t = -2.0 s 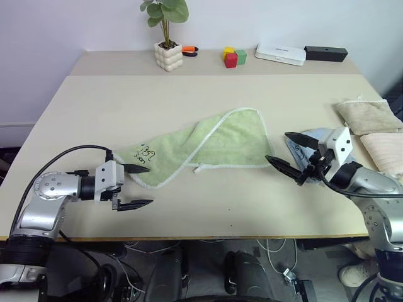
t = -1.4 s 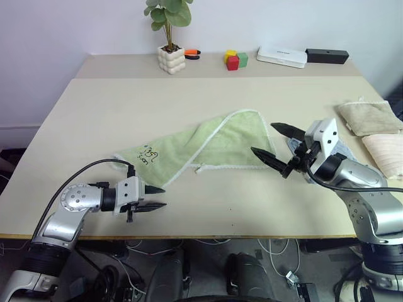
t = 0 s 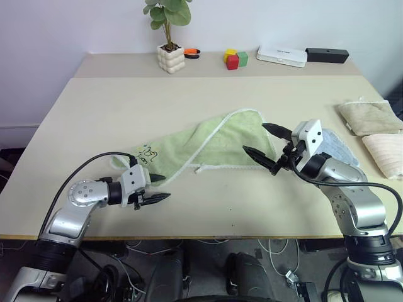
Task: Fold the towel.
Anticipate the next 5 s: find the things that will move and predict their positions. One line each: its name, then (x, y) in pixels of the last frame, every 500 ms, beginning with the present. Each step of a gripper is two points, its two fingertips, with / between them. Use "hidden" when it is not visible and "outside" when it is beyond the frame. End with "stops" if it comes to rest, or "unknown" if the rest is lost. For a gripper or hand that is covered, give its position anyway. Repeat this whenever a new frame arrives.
light green towel: (201, 147) (200, 146) (196, 147) (190, 151) (181, 160) (179, 161) (190, 156) (188, 132) (181, 94) (182, 113) (192, 145)
left gripper: (166, 178)/(171, 194) (159, 176)/(160, 179) (143, 170)/(146, 172) (142, 184)/(144, 187) (141, 208)/(144, 212) (142, 211)/(144, 215) (128, 182)/(130, 185) (113, 138)/(115, 140) (102, 93)/(104, 96) (107, 112)/(108, 115) (113, 153)/(115, 156)
right gripper: (262, 125)/(242, 146) (263, 122)/(244, 143) (262, 114)/(245, 137) (257, 103)/(247, 129) (244, 98)/(239, 123) (229, 108)/(230, 112) (254, 123)/(256, 126) (263, 116)/(264, 119) (266, 80)/(266, 83) (264, 118)/(265, 122) (269, 160)/(270, 163)

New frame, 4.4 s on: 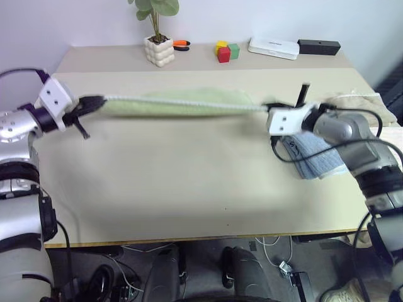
light green towel: (178, 104) (192, 144) (193, 151) (192, 153) (190, 149) (191, 150) stops
left gripper: (105, 98)/(106, 101) (113, 153)/(115, 156) (114, 151)/(116, 155) (115, 141)/(118, 144) (115, 130)/(118, 133) (122, 134)/(126, 139) (120, 127)/(134, 143) (106, 106)/(127, 124) (144, 96)/(151, 101) (146, 128)/(148, 129) (121, 128)/(137, 133)
right gripper: (263, 105)/(264, 108) (267, 159)/(269, 162) (274, 162)/(275, 166) (272, 154)/(273, 157) (261, 138)/(262, 141) (259, 135)/(259, 139) (256, 126)/(255, 142) (273, 99)/(259, 125) (235, 118)/(229, 125) (255, 134)/(252, 137) (279, 129)/(259, 134)

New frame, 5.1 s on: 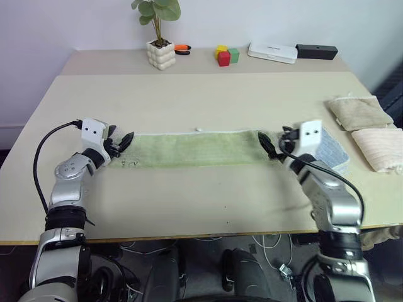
light green towel: (194, 148) (194, 148) (194, 148) (195, 148) (197, 148) (185, 148) (174, 148) stops
left gripper: (116, 126)/(134, 132) (138, 126)/(151, 146) (148, 128)/(159, 152) (146, 130)/(157, 154) (141, 128)/(154, 152) (140, 128)/(154, 152) (137, 130)/(152, 153) (137, 131)/(151, 154) (136, 131)/(151, 154) (136, 127)/(152, 150) (140, 138)/(156, 154)
right gripper: (283, 127)/(258, 132) (270, 153)/(261, 149) (264, 154)/(262, 147) (268, 146)/(266, 142) (275, 140)/(273, 138) (241, 128)/(239, 126) (200, 144)/(198, 143) (194, 146)/(186, 156) (193, 148)/(178, 169) (205, 114)/(196, 119) (200, 143)/(198, 145)

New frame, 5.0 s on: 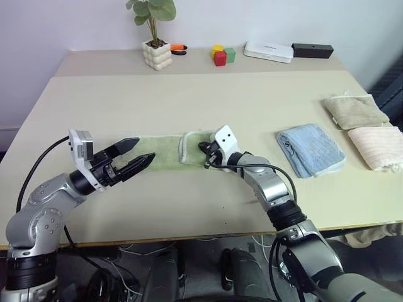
light green towel: (173, 150) (173, 150) (173, 150) (173, 150) (179, 150) (189, 148) (208, 140) (212, 144) (213, 146) stops
left gripper: (140, 138)/(156, 154) (133, 142)/(151, 150) (133, 167)/(140, 164) (119, 168)/(119, 162) (128, 155)/(128, 150) (158, 151)/(159, 149) (222, 145)/(226, 146) (225, 151)/(237, 158) (219, 131)/(235, 140) (208, 112)/(210, 113) (206, 135)/(208, 136)
right gripper: (200, 143)/(198, 145) (205, 132)/(186, 148) (217, 118)/(205, 145) (214, 121)/(204, 150) (214, 119)/(202, 146) (230, 121)/(215, 147) (266, 127)/(249, 149) (275, 122)/(256, 145) (271, 96)/(247, 113) (227, 109)/(224, 111) (224, 136)/(222, 138)

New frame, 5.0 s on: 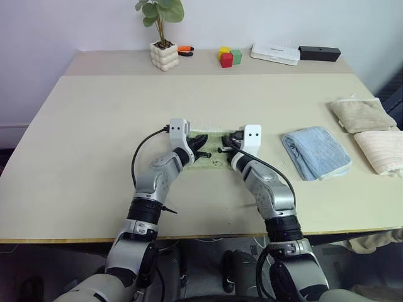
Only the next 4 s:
light green towel: (212, 147) (206, 148) (206, 148) (210, 146) (215, 145) (193, 137) (82, 122) (84, 131) (84, 133)
left gripper: (206, 135)/(208, 136) (191, 122)/(212, 121) (161, 116)/(180, 115) (177, 128)/(189, 127) (192, 141)/(198, 139) (178, 141)/(180, 140) (76, 133)/(77, 132) (89, 144)/(91, 143) (101, 153)/(117, 141)
right gripper: (224, 136)/(222, 138) (251, 130)/(229, 133) (270, 94)/(246, 109) (263, 102)/(241, 118) (257, 109)/(236, 128) (254, 121)/(236, 142) (254, 131)/(241, 155) (251, 131)/(238, 154) (249, 129)/(236, 152)

